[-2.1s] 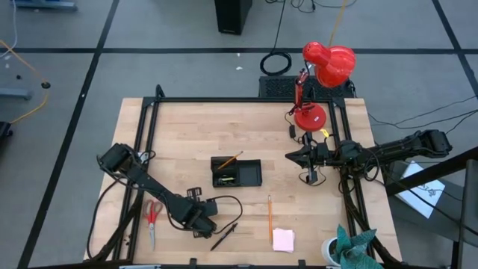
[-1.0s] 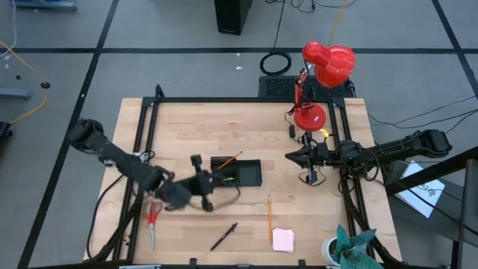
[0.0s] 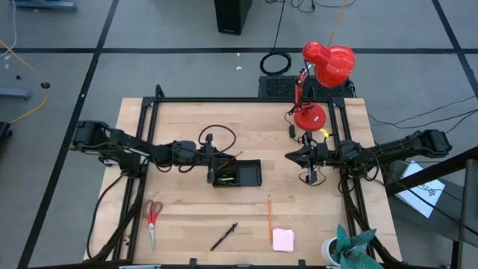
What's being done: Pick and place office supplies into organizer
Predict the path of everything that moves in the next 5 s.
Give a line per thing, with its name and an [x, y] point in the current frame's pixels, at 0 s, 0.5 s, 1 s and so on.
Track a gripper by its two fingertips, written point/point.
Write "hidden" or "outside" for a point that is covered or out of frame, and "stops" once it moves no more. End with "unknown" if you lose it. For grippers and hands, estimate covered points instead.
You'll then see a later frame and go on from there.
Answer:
robot's left gripper: [232, 157]/[232, 159] [233, 157]/[233, 159] [233, 156]/[233, 161] [232, 153]/[233, 162] [226, 197]/[225, 198] [237, 237]/[237, 237] [236, 235]/[236, 235] [230, 226]/[230, 226] [232, 231]/[232, 232] [232, 220]/[229, 227] [233, 215]/[228, 225]

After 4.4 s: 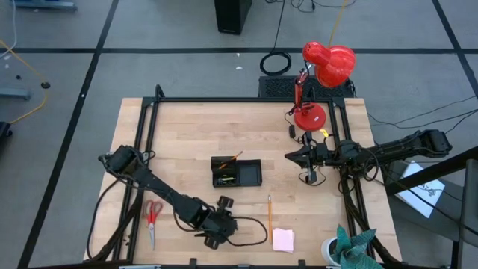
black pen: hidden hidden hidden hidden [242, 210] [237, 179] [233, 163] [232, 157] [230, 158] stops
robot's left gripper: [233, 221]/[231, 227] [234, 215]/[228, 226] [230, 220]/[228, 223] [234, 223]/[233, 225] [244, 208]/[243, 210] [239, 179]/[239, 181] [230, 159]/[231, 160] [232, 155]/[232, 156] [233, 157]/[233, 160] [231, 154]/[234, 162] [243, 168]/[244, 173]

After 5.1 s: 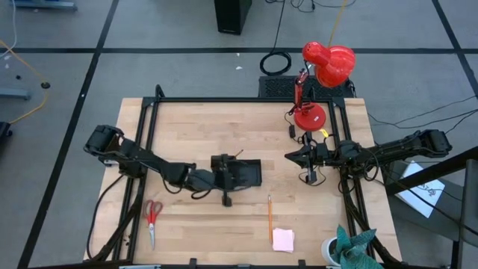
orange pencil: [270, 219] [269, 219] [268, 219] [267, 220] [263, 222] [254, 228] [250, 229] [250, 229] [248, 234] [246, 240] [244, 241]
robot's left gripper: [247, 175]/[248, 179] [272, 211]/[272, 211] [276, 207]/[276, 207] [269, 204]/[269, 204] [258, 213]/[258, 213] [240, 223]/[240, 223] [241, 221]/[240, 222] [240, 222]/[238, 228] [237, 218]/[235, 227] [239, 232]/[236, 241] [233, 235]/[230, 244]

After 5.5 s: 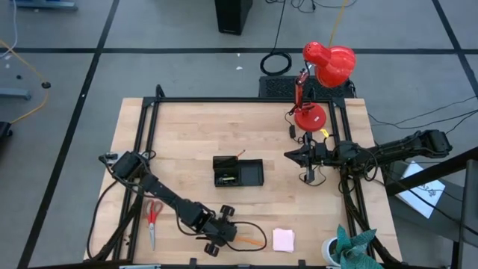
orange pencil: [241, 238] [240, 238] hidden hidden [197, 204] [198, 198] stops
robot's left gripper: [227, 233]/[226, 236] [224, 234]/[224, 235] [198, 213]/[198, 213] [181, 196]/[181, 196] [181, 190]/[181, 190] [212, 198]/[212, 199] [223, 210]/[223, 211] [210, 207]/[210, 207] [201, 203]/[202, 203] [198, 205]/[198, 205] [198, 204]/[198, 206]
robot's right gripper: [284, 154]/[284, 153] [284, 154]/[284, 154] [284, 154]/[284, 154] [284, 154]/[284, 154] [284, 154]/[284, 154] [284, 154]/[284, 153] [284, 155]/[284, 154] [282, 163]/[282, 163] [260, 181]/[260, 181] [233, 204]/[233, 202] [214, 217]/[211, 205]

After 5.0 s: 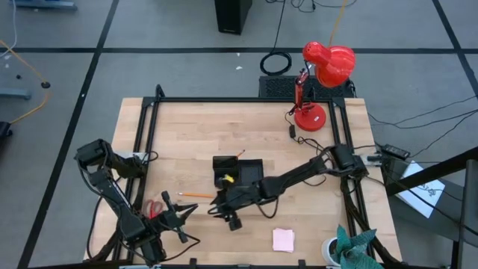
orange pencil: [199, 196] [199, 196] [200, 195] [200, 200] [199, 205] stops
robot's left gripper: [198, 204]/[198, 206] [198, 205]/[198, 206] [198, 205]/[198, 206] [198, 205]/[198, 206] [198, 206]/[198, 207] [198, 206]/[198, 207] [198, 205]/[199, 207] [199, 204]/[200, 205] [199, 204]/[200, 205] [205, 208]/[206, 209] [219, 221]/[219, 222]
robot's right gripper: [214, 217]/[211, 205] [209, 208]/[208, 198] [213, 202]/[212, 192] [218, 214]/[216, 204] [218, 229]/[213, 220] [216, 211]/[215, 205] [216, 223]/[215, 222] [217, 214]/[217, 214] [214, 226]/[214, 226] [215, 216]/[215, 216] [237, 198]/[237, 198]

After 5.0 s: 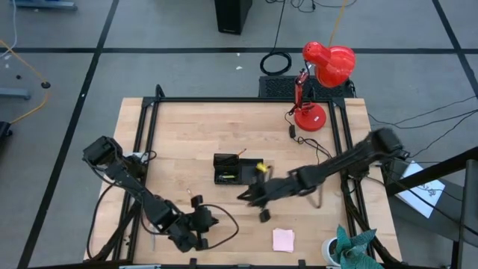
orange pencil: [199, 207] [199, 207] [198, 208] [191, 206] [188, 205] [188, 205] [188, 205] [188, 205] hidden [188, 207] [188, 207]
robot's left gripper: [219, 221]/[219, 222] [217, 224]/[217, 226] [208, 228]/[208, 230] [190, 228]/[190, 229] [180, 225]/[180, 226] [187, 222]/[187, 224] [196, 219]/[196, 219] [206, 200]/[206, 200] [193, 187]/[193, 187] [191, 188]/[196, 193] [190, 185]/[199, 192]
robot's right gripper: [237, 198]/[237, 198] [262, 184]/[262, 184] [263, 184]/[263, 184] [263, 184]/[263, 184] [263, 184]/[263, 184] [264, 183]/[264, 183] [286, 172]/[286, 172] [298, 166]/[298, 166] stops

